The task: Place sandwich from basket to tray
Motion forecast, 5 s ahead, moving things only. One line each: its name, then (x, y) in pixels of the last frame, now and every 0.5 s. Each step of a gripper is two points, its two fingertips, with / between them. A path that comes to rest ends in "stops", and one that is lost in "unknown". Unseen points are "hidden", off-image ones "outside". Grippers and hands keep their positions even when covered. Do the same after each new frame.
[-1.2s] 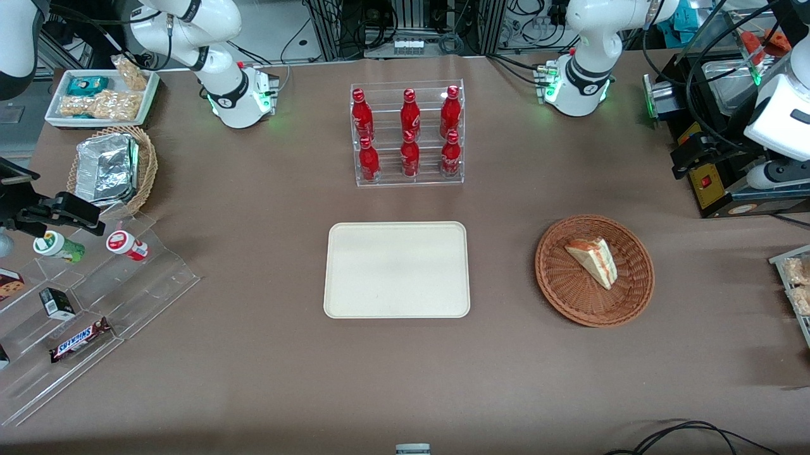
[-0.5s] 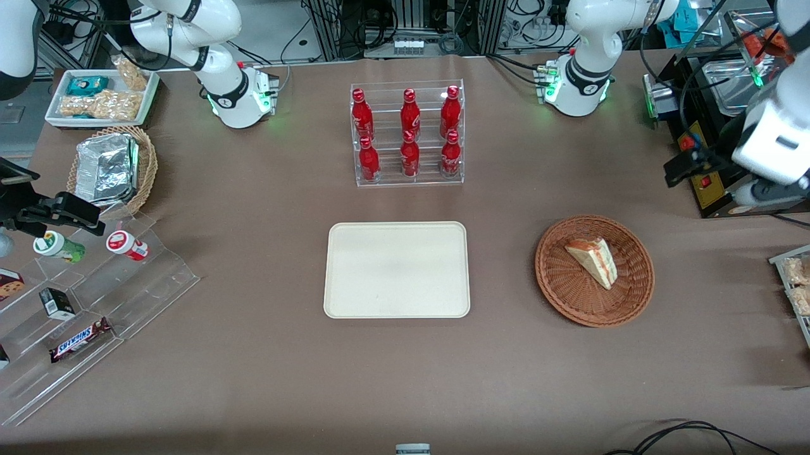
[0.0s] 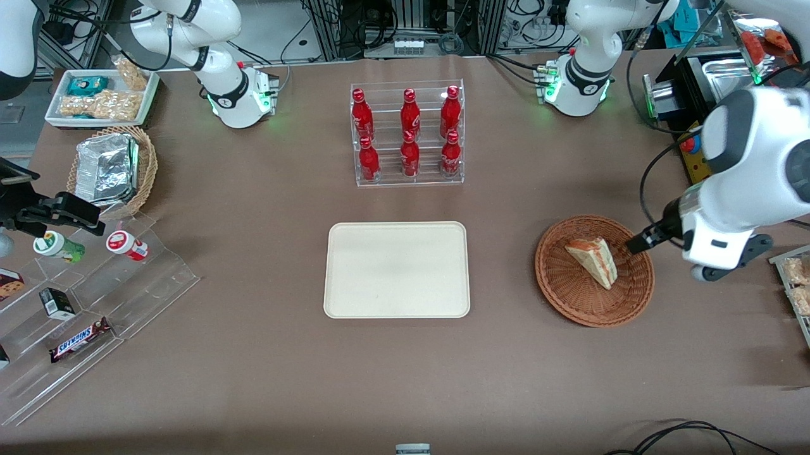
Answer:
triangular sandwich: (594, 260) (594, 260) (594, 260) (594, 260) (595, 263) (596, 265) (594, 271) (507, 267) (433, 274) (405, 267) (403, 268)
gripper: (631, 244)/(667, 223) (613, 272)/(635, 243) (596, 279)/(616, 252) (591, 271)/(612, 246) (582, 267)/(603, 242) (590, 262)/(597, 254) (597, 265)/(602, 260) (499, 250)/(505, 247) (431, 261)/(437, 260) (405, 254)/(411, 254) (398, 259)/(406, 258)

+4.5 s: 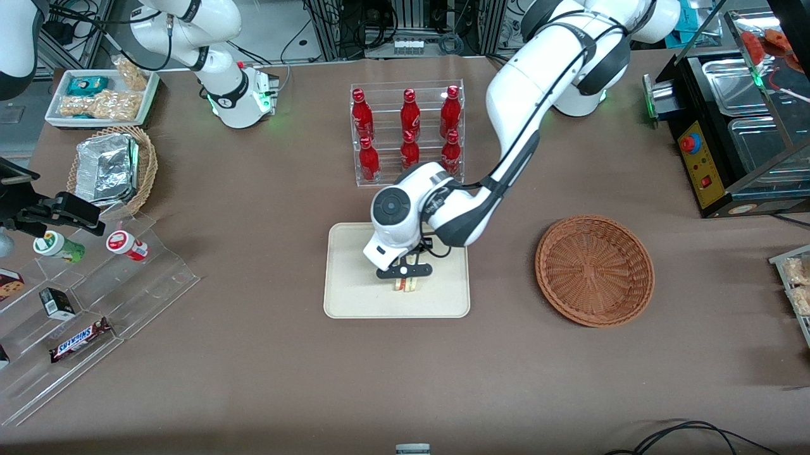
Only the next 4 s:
gripper: (406, 254)/(411, 254) (398, 259)/(406, 258) (398, 271)/(430, 262) (472, 270)/(513, 253) (623, 252)/(670, 236) (703, 233)/(753, 219) (705, 195)/(756, 181) (704, 163)/(756, 149) (701, 146)/(755, 132)

